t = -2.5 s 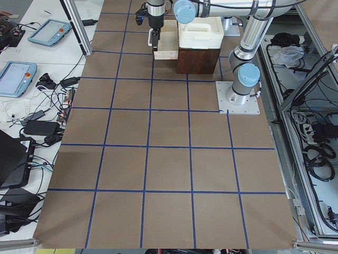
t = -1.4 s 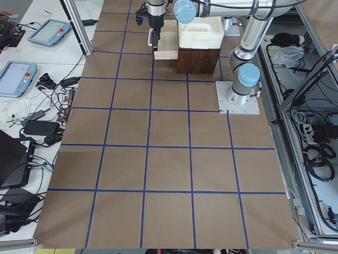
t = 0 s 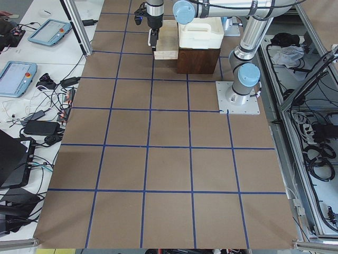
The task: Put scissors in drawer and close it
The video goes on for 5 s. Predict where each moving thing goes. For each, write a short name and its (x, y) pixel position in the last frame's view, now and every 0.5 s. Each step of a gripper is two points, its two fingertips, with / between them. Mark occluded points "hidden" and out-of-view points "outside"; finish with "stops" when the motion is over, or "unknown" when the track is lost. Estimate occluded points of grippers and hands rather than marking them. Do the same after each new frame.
orange-handled scissors: hidden hidden hidden (161, 16) (162, 25) (163, 34) (163, 37) (164, 40) (164, 42) stops
right gripper: outside outside outside (159, 15)/(162, 15) (160, 23)/(163, 23) (161, 32)/(165, 32) (160, 33)/(166, 33) (158, 32)/(169, 32) (156, 32)/(171, 32) (154, 22)/(168, 21) (152, 14)/(166, 14)

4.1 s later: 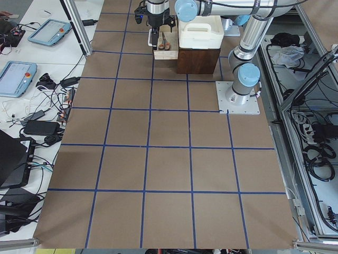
left gripper: (155, 50)/(155, 46) (155, 51)/(155, 47) (151, 50)/(151, 47) (146, 49)/(146, 46) (144, 50)/(144, 47) (143, 52)/(143, 48) (141, 54)/(141, 50) (142, 54)/(142, 50) (144, 53)/(144, 50) (146, 53)/(146, 49) (148, 52)/(148, 48)
right gripper: (156, 32)/(171, 32) (153, 19)/(167, 19) outside outside outside outside outside outside outside outside outside

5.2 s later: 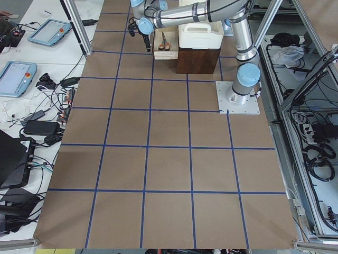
orange-handled scissors: (164, 43) (165, 43) (166, 43) (169, 43) (172, 43) (175, 43) (178, 43) hidden hidden hidden hidden
wooden drawer with white handle: (166, 40) (167, 40) (168, 40) (171, 40) (174, 40) (178, 40) (181, 40) (183, 40) (185, 40) stops
left gripper: (149, 51)/(149, 48) (151, 50)/(151, 47) (152, 49)/(152, 46) (155, 49)/(155, 46) (158, 49)/(158, 46) (161, 48)/(161, 45) (165, 48)/(165, 45) (168, 48)/(168, 45) (170, 49)/(170, 45) stops

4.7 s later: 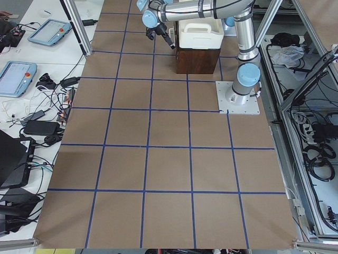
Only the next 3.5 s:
left gripper: (173, 49)/(173, 46) (170, 49)/(170, 46) (167, 49)/(167, 46) (159, 48)/(159, 45) (145, 46)/(145, 43) (140, 46)/(140, 43) (138, 47)/(138, 43) (148, 46)/(148, 42)

